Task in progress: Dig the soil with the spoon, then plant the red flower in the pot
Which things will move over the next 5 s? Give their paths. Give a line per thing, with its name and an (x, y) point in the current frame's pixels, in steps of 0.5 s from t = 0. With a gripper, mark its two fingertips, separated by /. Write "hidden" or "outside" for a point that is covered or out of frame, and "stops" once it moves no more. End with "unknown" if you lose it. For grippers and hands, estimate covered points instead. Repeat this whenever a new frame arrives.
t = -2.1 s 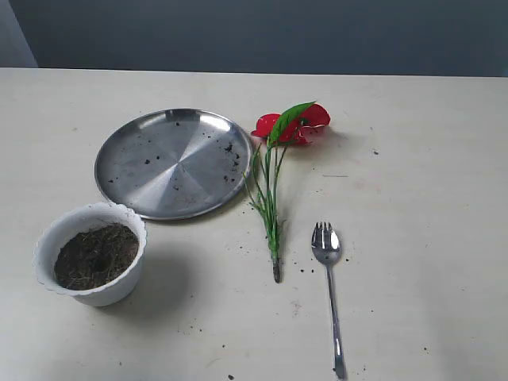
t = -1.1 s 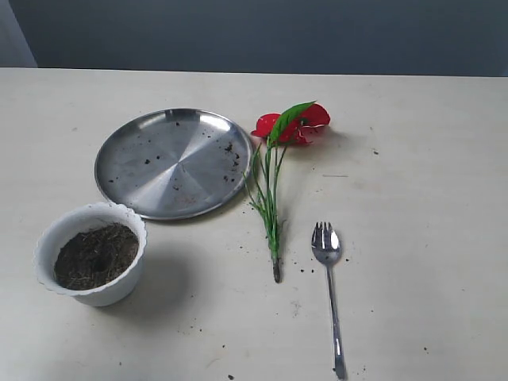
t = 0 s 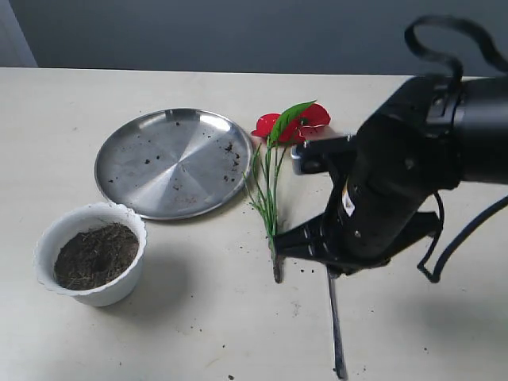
metal spoon with fork tines: (331, 294) (331, 294) (331, 294) (331, 294) (331, 294) (331, 294) (331, 294) (336, 293) (362, 240) (341, 132) (229, 97)
robot's right gripper: (327, 270)/(341, 267) (303, 290)/(345, 286) (305, 308)/(347, 303) (306, 298)/(346, 292) (305, 297)/(346, 291) (309, 297)/(343, 292) (309, 303)/(348, 297) (323, 309)/(337, 307) (368, 278)/(371, 277) (361, 107)/(363, 104) (230, 67)/(228, 63)

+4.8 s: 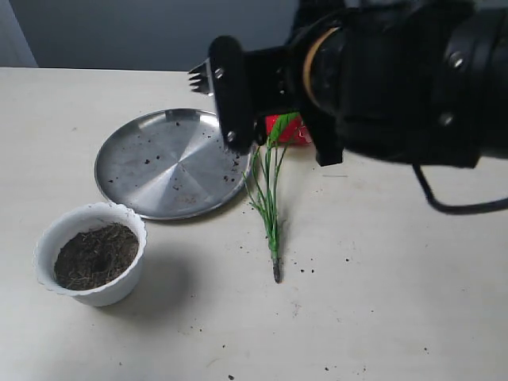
metal spoon with fork tines: (270, 86) (167, 115) (117, 127) (104, 166) (103, 187) (93, 171) (90, 162) (98, 163) (106, 170) (114, 187) (125, 194)
robot's right gripper: (302, 69)/(301, 64) (175, 104)/(172, 102) (122, 110)/(118, 108) (119, 155)/(115, 154) (109, 187)/(105, 186) (108, 174)/(104, 174) (86, 156)/(82, 156) (101, 181)/(97, 180) (123, 129)/(119, 128) (118, 175)/(114, 175) (130, 185)/(127, 185)

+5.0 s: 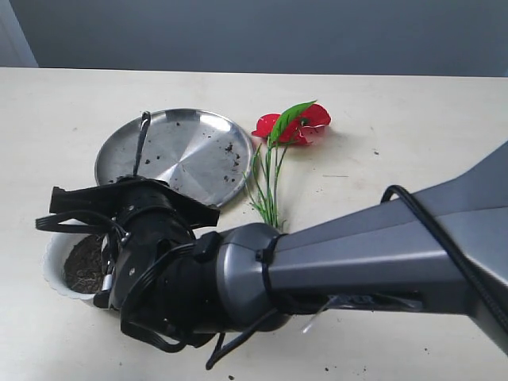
metal spoon with fork tines: (125, 194) (116, 157) (145, 140) (174, 123) (181, 133) (184, 150) (185, 156) stops
robot's right gripper: (130, 185)/(127, 185) (126, 144)/(123, 142) (222, 110)/(223, 107) (195, 123)/(197, 122) (192, 161)/(194, 159) (182, 161)/(203, 147) (172, 116)/(200, 103) (188, 27)/(220, 16) (237, 155)/(268, 148) (240, 184)/(282, 178) (257, 200)/(296, 198)

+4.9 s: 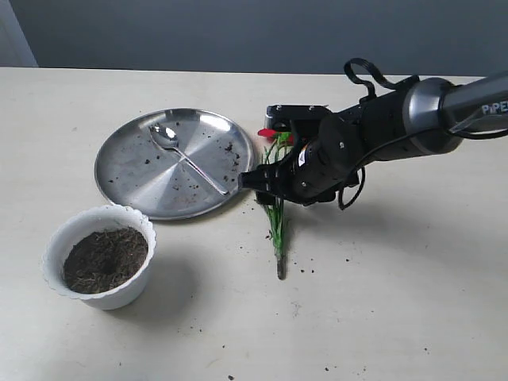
red flower with green leaf and stems: (283, 177) (275, 176) (268, 121) (157, 20) (81, 84) (37, 126) (46, 134) (65, 140) (70, 144) (64, 145) (59, 147)
white pot of soil: (99, 257) (99, 257) (99, 257) (99, 257) (99, 257) (99, 257) (102, 260) (107, 267) (110, 271) (111, 273) (111, 275)
robot's right gripper: (259, 199)/(299, 196) (271, 196)/(276, 196) (266, 150)/(270, 150) (163, 31)/(168, 29) (85, 132)/(89, 129) (40, 196)/(44, 192) (50, 182)/(54, 178) (60, 202)/(64, 198) (81, 202)/(84, 198) (74, 211)/(77, 208) (67, 223)/(70, 220)

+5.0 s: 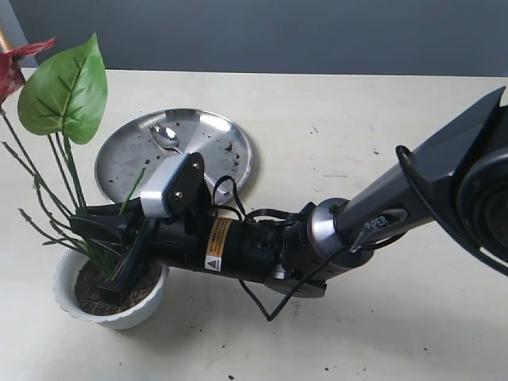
red flower with green leaf and stems: (59, 147) (63, 148) (68, 148) (73, 149) (74, 149) (74, 149) (74, 149) (72, 154) (81, 156) (97, 158) (104, 159)
robot's right gripper: (67, 223)/(70, 220) (62, 231)/(65, 227) (76, 220)/(80, 216) (88, 216)/(91, 213) (87, 217)/(90, 214) (85, 220)/(89, 216) (86, 218)/(90, 214) (77, 233)/(103, 207) (78, 208)/(108, 182) (98, 137)/(135, 121) (179, 70)/(216, 67)

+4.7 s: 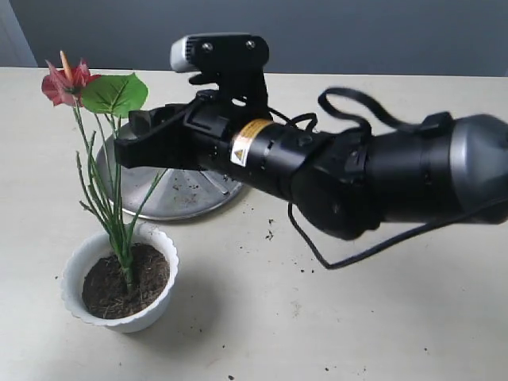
red flower with green leaf and stems: (103, 159) (105, 159) (106, 160) (107, 160) (107, 160) (99, 163) (90, 167) (89, 160) (89, 172) (81, 206) (79, 206)
white pot of soil: (120, 278) (120, 278) (120, 278) (120, 278) (120, 278) (120, 281) (121, 289) stops
robot's right gripper: (126, 114)/(164, 108) (228, 69)/(261, 67) (162, 140)/(191, 139) (131, 127)/(159, 129) (102, 117)/(129, 123) (97, 137)/(101, 138) (78, 151)/(82, 151) (93, 169)/(95, 168) (108, 193)/(110, 191) (82, 221)/(84, 218) (85, 214)/(87, 211)

